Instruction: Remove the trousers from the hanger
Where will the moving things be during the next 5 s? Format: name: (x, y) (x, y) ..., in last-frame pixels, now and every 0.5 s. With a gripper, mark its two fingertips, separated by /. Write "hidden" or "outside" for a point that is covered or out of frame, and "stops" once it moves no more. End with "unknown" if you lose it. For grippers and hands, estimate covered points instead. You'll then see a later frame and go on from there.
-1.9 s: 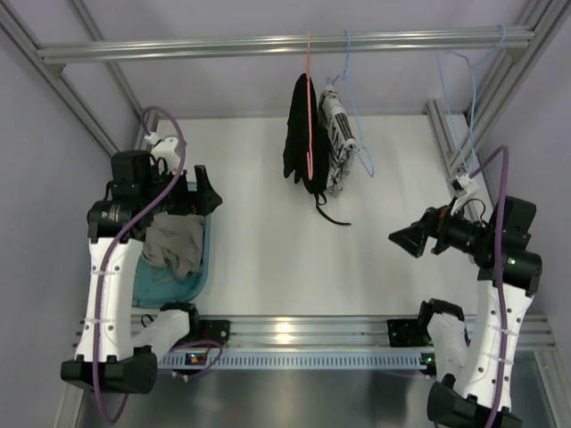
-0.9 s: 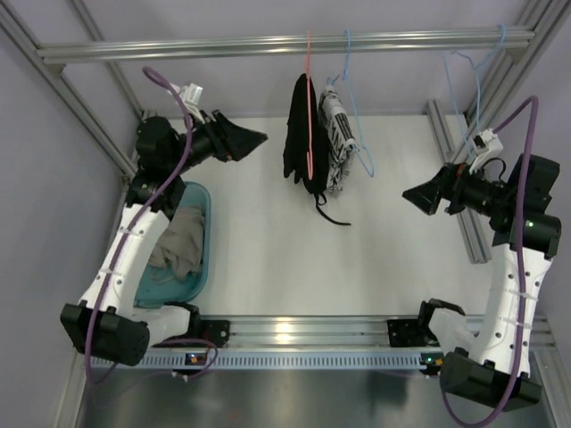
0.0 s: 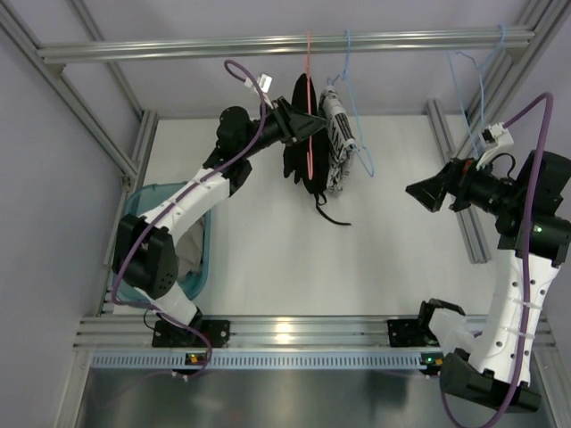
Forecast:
black trousers: (306, 141) (308, 140) (306, 138) (294, 150) (286, 170) (279, 185) (281, 199) (285, 215) (286, 221) stops
pink wire hanger: (309, 105) (311, 105) (304, 101) (292, 112) (281, 127) (277, 138) (275, 149) (276, 161) (279, 163) (279, 163) (276, 160)
robot's left gripper: (322, 121)/(328, 120) (329, 115)/(329, 115) (329, 101)/(329, 101) (310, 129)/(310, 129) (297, 149)/(297, 149) (292, 162)/(292, 162) (293, 169)/(293, 169) (251, 178)/(267, 197) (248, 225)/(262, 256) (259, 222)/(269, 257) (261, 218)/(271, 253)
robot's right gripper: (408, 187)/(432, 182) (408, 189)/(433, 184) (409, 177)/(431, 172) (398, 145)/(416, 139) (314, 116)/(330, 107) (264, 134)/(276, 128) (258, 136)/(258, 136) (258, 150)/(258, 150) stops

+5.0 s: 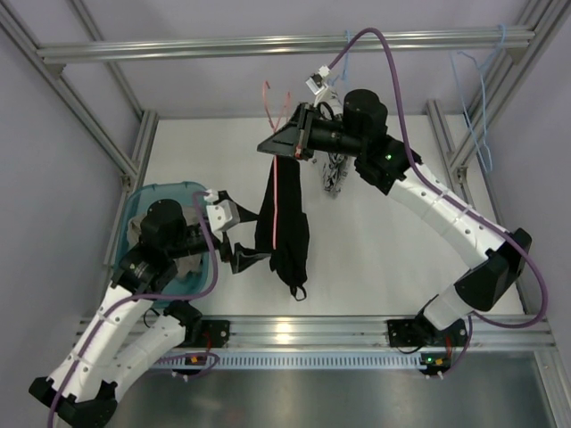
black trousers: (283, 221) (287, 221) (285, 218) (288, 220) (274, 198) (237, 159) (141, 163) (123, 202) (129, 232) (138, 254) (151, 257)
pink wire hanger: (276, 160) (276, 160) (278, 159) (288, 172) (294, 181) (296, 192) (298, 197) stops
robot's left gripper: (261, 218)/(271, 253) (266, 218)/(275, 250) (271, 226)/(271, 226) (268, 200)/(268, 200) (258, 156)/(258, 156) (206, 110)/(206, 110) (90, 113)/(90, 113) (75, 180)/(76, 180) (93, 206)/(94, 206) (101, 235)/(101, 234) (135, 215)/(136, 215)
robot's right gripper: (259, 146)/(259, 146) (259, 145)/(259, 145) (260, 144)/(260, 144) (275, 160)/(275, 160) (280, 167)/(280, 167) (283, 183)/(283, 183) (286, 188)/(286, 188) stops

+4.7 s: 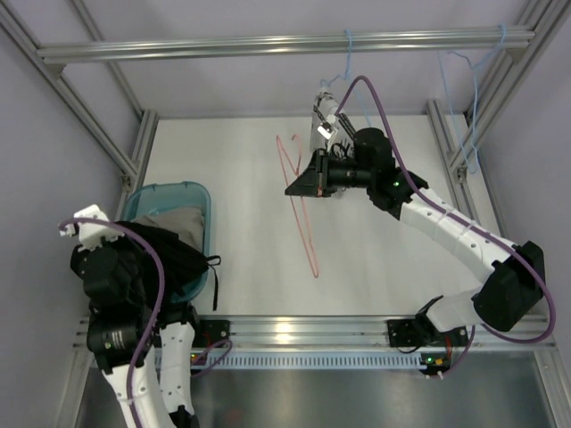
black trousers: (145, 262) (155, 253) (162, 248) stops
pink wire hanger: (298, 198) (299, 199) (303, 200) (301, 207) (275, 224) (247, 234) (238, 239) (237, 234) (239, 222) (243, 221) (247, 216)
robot's left gripper: (119, 232)/(119, 232) (149, 207)/(149, 207) (157, 216)/(174, 213) (186, 179)/(216, 202) (207, 183)/(225, 217) (213, 191)/(224, 215) (221, 207)/(221, 207) (220, 205)/(220, 205) (221, 198)/(221, 198) (223, 197)/(223, 197) (215, 183)/(227, 209)
robot's right gripper: (285, 191)/(285, 191) (285, 191)/(285, 191) (291, 195)/(292, 195) (295, 217)/(295, 217) (267, 232)/(267, 232) (234, 239)/(234, 239) (225, 240)/(226, 238) (267, 210)/(279, 194) (279, 232)/(291, 211) (277, 248)/(283, 239) (281, 242)/(281, 242)

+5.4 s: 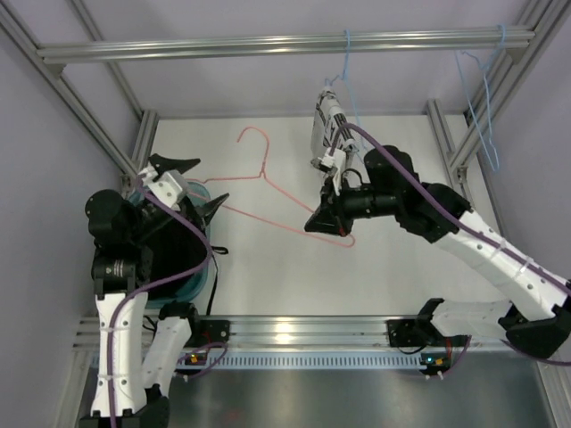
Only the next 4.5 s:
pink wire hanger: (263, 196) (356, 164) (437, 162) (452, 164) (456, 119) (455, 110) (455, 102) (458, 100) stops
robot's left gripper: (201, 160)/(228, 193) (188, 132)/(219, 155) (192, 131)/(221, 149) (195, 138)/(224, 155) (194, 146)/(223, 165) (194, 149)/(223, 166) (195, 162)/(223, 170) (192, 186)/(221, 190) (187, 199)/(217, 202) (171, 213)/(205, 218)
robot's right gripper: (305, 226)/(305, 226) (375, 204)/(375, 204) (441, 216)/(441, 216) (448, 214)/(448, 214) (459, 151)/(459, 151) (454, 126)/(454, 126) (450, 140)/(450, 140) (433, 154)/(466, 157) (417, 191)/(453, 183) (389, 224)/(414, 214)

